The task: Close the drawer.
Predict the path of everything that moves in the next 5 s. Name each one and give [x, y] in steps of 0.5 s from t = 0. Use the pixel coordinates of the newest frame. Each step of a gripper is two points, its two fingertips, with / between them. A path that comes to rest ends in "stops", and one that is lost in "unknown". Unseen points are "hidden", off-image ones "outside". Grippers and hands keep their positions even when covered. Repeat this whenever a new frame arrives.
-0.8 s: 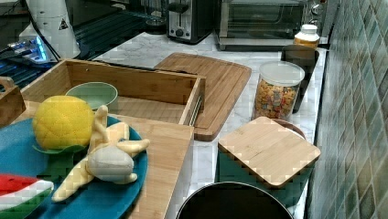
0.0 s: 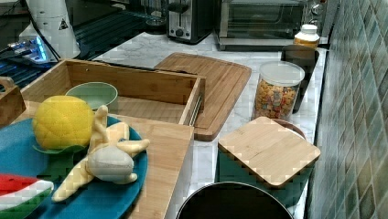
wooden drawer with black handle: [119, 98] [119, 98] [119, 98] [119, 98] [119, 98] [119, 98] [119, 98] [118, 100] [110, 110] [94, 132] [85, 145]
black robot gripper: outside outside outside [183, 39]/[184, 20] [164, 51]/[167, 39] [159, 60]/[161, 51] [153, 68]/[155, 63] [148, 75]/[149, 70] [139, 84]/[141, 81] [126, 101]/[127, 98] [119, 114]/[121, 111]

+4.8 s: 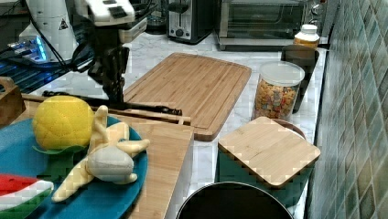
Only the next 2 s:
black robot gripper: [118, 111]/[119, 108] [121, 119]/[123, 115] [124, 127]/[126, 123] stops

